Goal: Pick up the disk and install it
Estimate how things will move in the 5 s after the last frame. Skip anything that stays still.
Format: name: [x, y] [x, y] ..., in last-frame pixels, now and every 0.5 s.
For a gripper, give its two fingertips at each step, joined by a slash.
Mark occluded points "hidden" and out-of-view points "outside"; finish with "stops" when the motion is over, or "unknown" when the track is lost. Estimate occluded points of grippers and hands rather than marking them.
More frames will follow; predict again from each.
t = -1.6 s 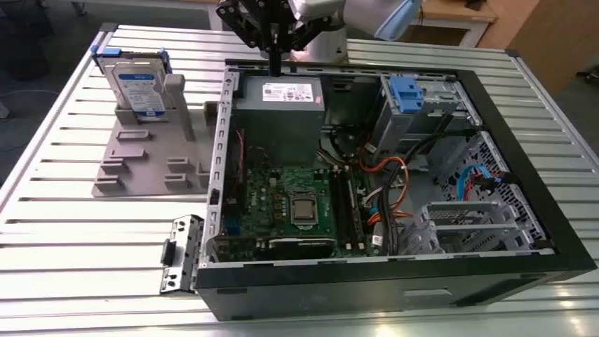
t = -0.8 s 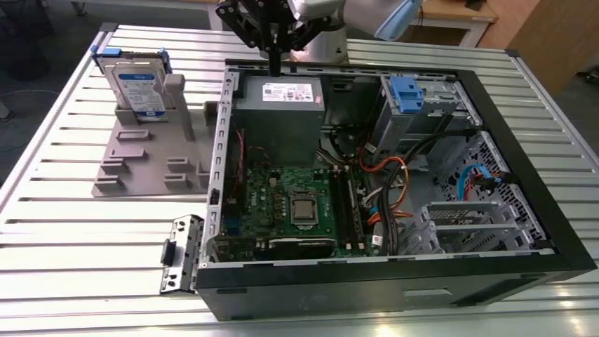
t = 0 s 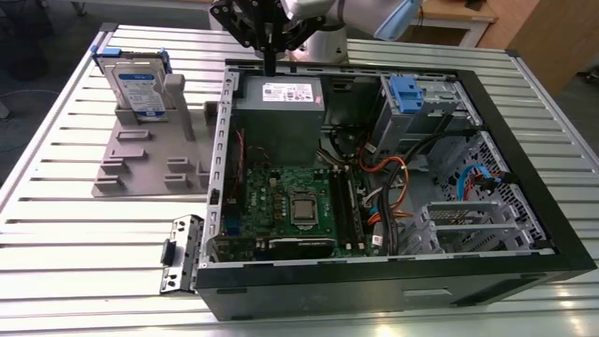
gripper: [272, 70]/[272, 70] [268, 70]/[267, 70] [264, 69]/[264, 69] [261, 69]/[261, 69] [258, 69]/[258, 69] [254, 69]/[254, 69] [251, 69]/[251, 69] [249, 69]/[248, 69] [245, 69]/[245, 69] [241, 68]/[241, 68] [234, 68]/[234, 68]

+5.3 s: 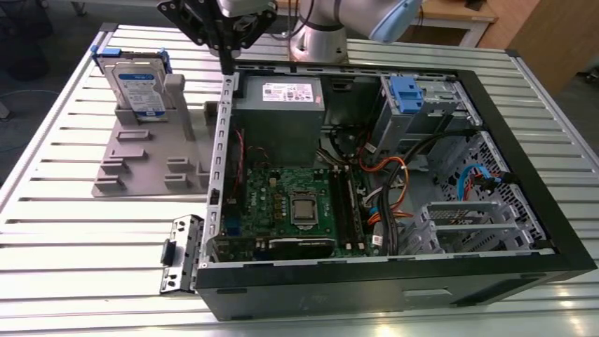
gripper: [230, 68]/[230, 68] [223, 68]/[223, 68] [216, 68]/[216, 68] [211, 68]/[210, 68] [205, 68]/[205, 68] [200, 67]/[200, 67] [194, 67]/[194, 67] [188, 67]/[188, 67] [182, 67]/[182, 67] [176, 67]/[176, 67] [171, 67]/[171, 67]

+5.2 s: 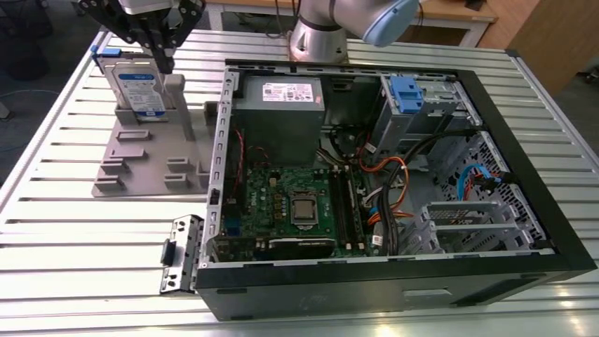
gripper: [169, 67]/[169, 67] [163, 67]/[163, 67] [157, 66]/[156, 66] [152, 65]/[152, 65] [150, 64]/[150, 64] [144, 65]/[144, 65] [137, 65]/[137, 64] [132, 65]/[131, 65] [127, 65]/[127, 65] [123, 65]/[123, 65] [120, 65]/[120, 65]

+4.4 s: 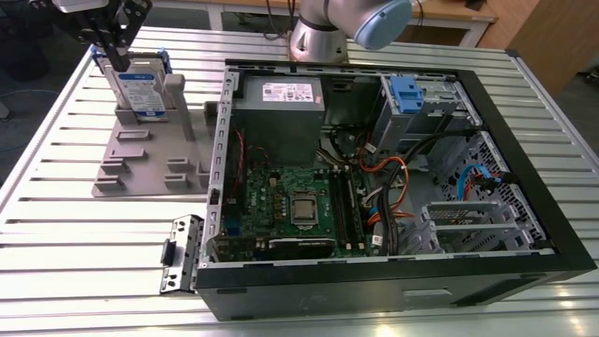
gripper: [124, 65]/[124, 65] [121, 65]/[121, 65] [117, 65]/[117, 65] [113, 64]/[113, 64] [110, 64]/[110, 64] [106, 64]/[106, 64] [105, 62]/[105, 62] [109, 59]/[109, 59] [114, 59]/[114, 59] [118, 60]/[118, 60] [121, 60]/[121, 60]

